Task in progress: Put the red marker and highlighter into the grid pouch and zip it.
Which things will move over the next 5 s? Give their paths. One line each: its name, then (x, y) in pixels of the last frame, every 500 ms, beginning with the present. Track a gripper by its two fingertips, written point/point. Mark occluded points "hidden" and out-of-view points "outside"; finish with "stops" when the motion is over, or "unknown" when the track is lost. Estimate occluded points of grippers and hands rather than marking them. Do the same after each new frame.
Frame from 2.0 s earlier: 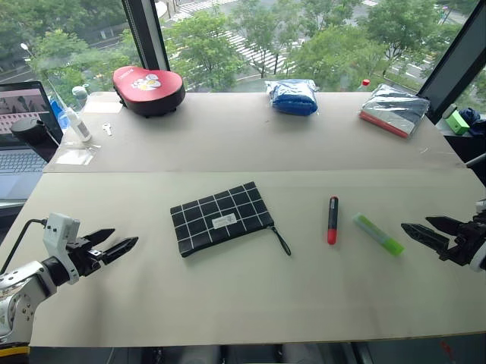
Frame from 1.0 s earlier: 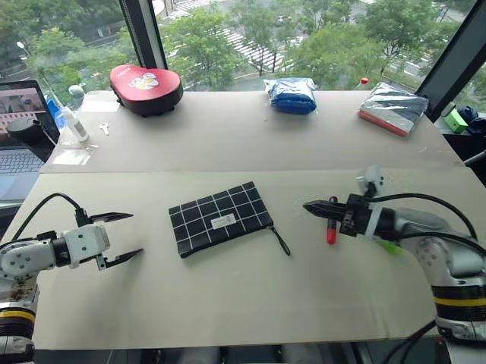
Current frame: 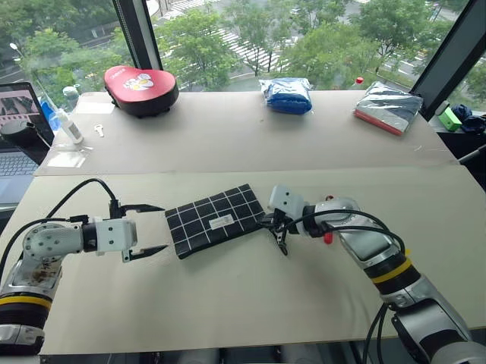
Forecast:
black grid pouch: (221, 219) (221, 219) (221, 219) (221, 219) (219, 219) (214, 212) (220, 197) (225, 194) (227, 194) (232, 194) (240, 194)
left gripper: (165, 209)/(168, 246) (181, 219)/(183, 256) (195, 215)/(199, 250) (204, 224)/(207, 252) (209, 240)/(208, 243) (210, 230)/(208, 234) (214, 208)/(213, 211) (218, 203)/(217, 207) (221, 202)/(220, 206) (225, 200)/(224, 203) (230, 198)/(229, 202)
right gripper: (260, 219)/(257, 221) (260, 219)/(257, 221) (260, 219)/(257, 222) (260, 220)/(257, 223) (260, 220)/(257, 222) (267, 195)/(255, 207) (277, 197)/(261, 209) (270, 194)/(259, 201) (251, 201)/(247, 204) (248, 207)/(244, 212) (276, 204)/(268, 218)

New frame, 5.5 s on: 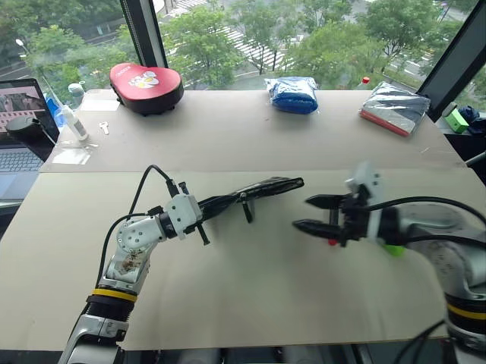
black grid pouch: (248, 195) (246, 198) (244, 205) stops
green highlighter: (378, 234) (378, 234) (378, 234) (377, 234) (374, 234) (357, 174) (333, 195) (309, 215) (293, 217) (272, 212) hidden
left gripper: (235, 196)/(235, 200) (235, 204)/(234, 207) (233, 215)/(232, 218) (231, 212)/(230, 216) (229, 210)/(229, 214) (229, 212)/(229, 216) (232, 214)/(232, 218) stops
right gripper: (305, 201)/(292, 223) (361, 206)/(341, 223) (392, 225)/(371, 237) (385, 227)/(369, 237) (378, 229)/(366, 237) (361, 169)/(349, 180) (336, 188)/(327, 201) (310, 208)/(304, 221) (293, 209)/(288, 222) (263, 207)/(260, 217) (257, 203)/(254, 213)

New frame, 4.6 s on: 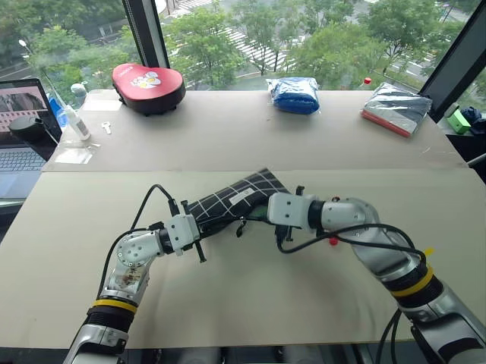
red and black marker: (333, 221) (333, 221) (333, 221) (333, 221) (333, 221) (334, 221) (334, 217) (320, 201) (297, 200) (270, 199) hidden
green highlighter: (267, 211) hidden (264, 199) (266, 199) (267, 200) (268, 199) (268, 199) (268, 199) (268, 199) hidden hidden
left gripper: (233, 217)/(232, 221) (235, 215)/(235, 218) (234, 207)/(233, 211) (234, 209)/(233, 212) (234, 210)/(233, 214) (235, 209)/(235, 212) (235, 208)/(234, 212) (234, 206)/(234, 210) stops
right gripper: (257, 207)/(254, 216) (257, 202)/(254, 212) (267, 180)/(252, 208) (313, 193)/(299, 210) (341, 207)/(321, 215) (341, 215)/(324, 221) (337, 215)/(329, 218) (323, 199)/(320, 205) (301, 196)/(298, 204) (270, 193)/(267, 203) (250, 193)/(247, 208)

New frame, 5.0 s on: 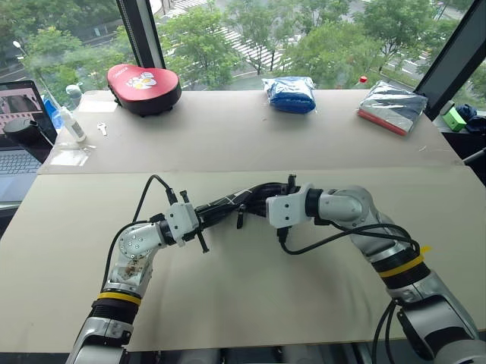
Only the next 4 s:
black grid pouch: (246, 201) (248, 201) (248, 201) (248, 201) (250, 201) (254, 204) (255, 203) (256, 206) (261, 218)
left gripper: (232, 205)/(232, 209) (233, 206)/(232, 209) (234, 206)/(233, 210) (234, 205)/(233, 209) (235, 206)/(234, 210) (238, 209)/(237, 212) (238, 209)/(238, 212) (239, 210)/(239, 216) (245, 217)/(247, 235)
right gripper: (250, 193)/(247, 208) (301, 174)/(292, 196) (267, 215)/(255, 231) (243, 208)/(234, 218) (255, 210)/(252, 213) (291, 213)/(288, 216) (320, 207)/(315, 213) (339, 208)/(326, 225) (355, 207)/(342, 226)

